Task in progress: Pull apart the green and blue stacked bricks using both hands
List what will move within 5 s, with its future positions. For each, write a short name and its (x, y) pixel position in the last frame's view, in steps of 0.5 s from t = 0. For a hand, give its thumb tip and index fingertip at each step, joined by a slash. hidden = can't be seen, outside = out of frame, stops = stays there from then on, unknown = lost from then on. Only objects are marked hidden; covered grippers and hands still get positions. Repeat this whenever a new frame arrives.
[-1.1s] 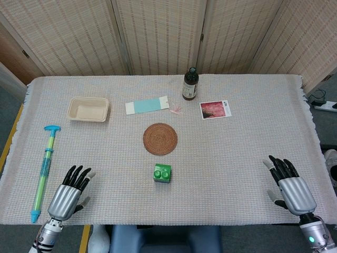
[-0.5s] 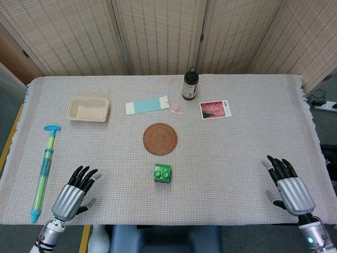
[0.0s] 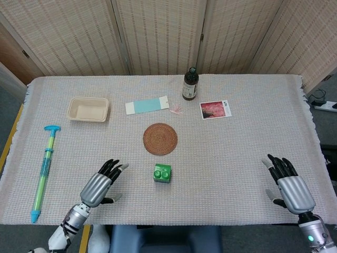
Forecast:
green toy brick: (162, 173) (162, 173) (162, 173) (162, 173) (161, 173) (160, 169) (159, 171) (156, 168) (154, 165) (155, 167) (157, 168)
blue toy brick: (162, 175) (162, 175) (162, 175) (162, 175) (162, 174) (162, 170) (163, 172) (162, 168) (160, 165) (161, 167) (164, 169)
left robot hand: (121, 195)/(128, 164) (142, 189)/(148, 157) (155, 187)/(162, 156) (159, 184)/(165, 158) (159, 182)/(163, 163) (158, 179)/(162, 160) (157, 181)/(161, 161) (154, 178)/(158, 157) (152, 176)/(155, 154) (153, 177)/(157, 156) (155, 179)/(159, 158)
right robot hand: (266, 190)/(262, 160) (269, 187)/(265, 156) (272, 185)/(269, 154) (274, 184)/(272, 153) (273, 185)/(270, 153) (269, 185)/(266, 154) (248, 184)/(243, 154) (209, 181)/(203, 152) (183, 179)/(177, 151) (174, 180)/(167, 152) (168, 180)/(163, 155)

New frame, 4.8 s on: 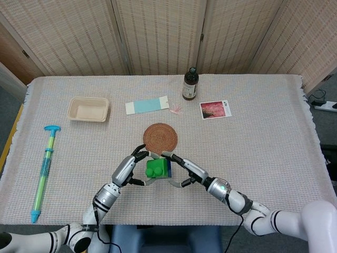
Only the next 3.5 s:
green toy brick: (157, 168) (156, 168) (156, 167) (152, 162) (133, 163) (120, 166) (117, 166) (121, 164)
blue toy brick: (163, 169) (164, 169) (164, 169) (168, 169) (188, 164) (204, 162) (205, 166) (198, 160)
left robot hand: (155, 179)/(159, 158) (155, 178)/(159, 157) (155, 177)/(158, 155) (151, 173)/(154, 152) (133, 173)/(135, 153) (119, 175)/(121, 157) (117, 176)/(119, 157) (118, 174)/(116, 145)
right robot hand: (168, 180)/(162, 153) (168, 179)/(164, 157) (167, 178)/(164, 157) (173, 178)/(170, 157) (194, 173)/(188, 153) (211, 171)/(202, 152) (213, 173)/(203, 155) (212, 171)/(202, 145)

